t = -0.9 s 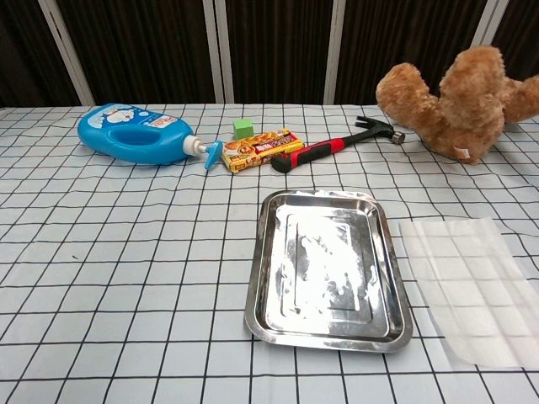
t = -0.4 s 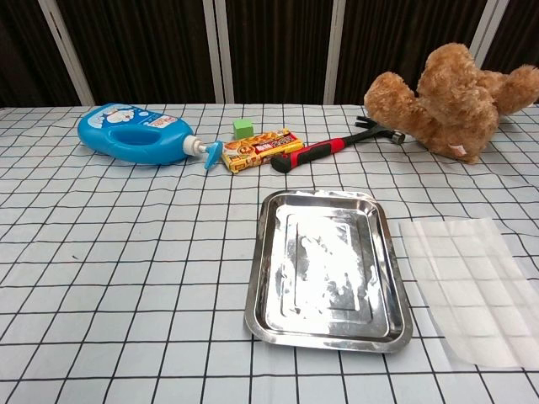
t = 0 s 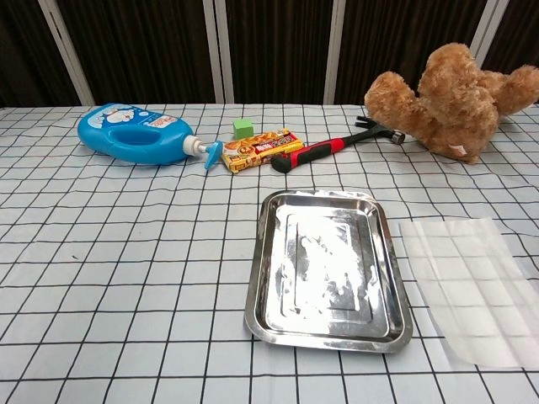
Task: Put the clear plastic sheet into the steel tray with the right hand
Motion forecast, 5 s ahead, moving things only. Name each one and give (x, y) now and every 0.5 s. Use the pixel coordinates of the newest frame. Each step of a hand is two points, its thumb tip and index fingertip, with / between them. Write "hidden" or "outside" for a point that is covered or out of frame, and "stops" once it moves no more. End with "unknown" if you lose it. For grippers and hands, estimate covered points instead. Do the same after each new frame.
translucent plastic sheet: (478, 290) (478, 290) (478, 290) (478, 290) (478, 290) (469, 287) (469, 276) (452, 242) (397, 209) (339, 227) (299, 257)
five-fingered robot hand: outside outside (537, 358)/(527, 279) (537, 355)/(518, 271) (537, 353)/(507, 267) (528, 344)/(492, 281) (510, 332)/(505, 310) (492, 273)/(509, 268) (447, 216)/(466, 210) (386, 247)/(403, 241) (344, 287)/(358, 279)

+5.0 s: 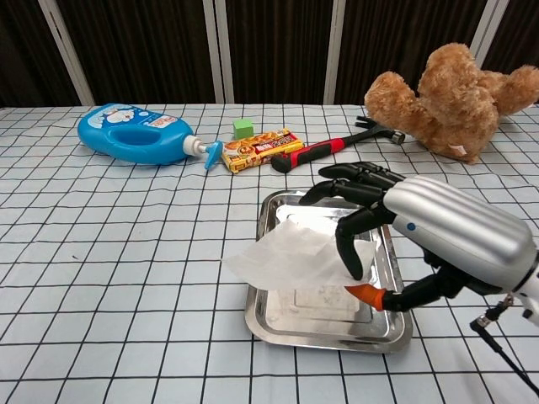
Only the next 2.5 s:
translucent plastic sheet: (299, 257) (291, 247) (309, 252) (323, 257) (332, 267) (339, 268)
five-fingered robot hand: (344, 287)/(358, 279) (332, 283)/(343, 274) (352, 286)/(361, 276) (368, 291)/(365, 271) (379, 290)/(334, 228) (402, 284)/(350, 194)

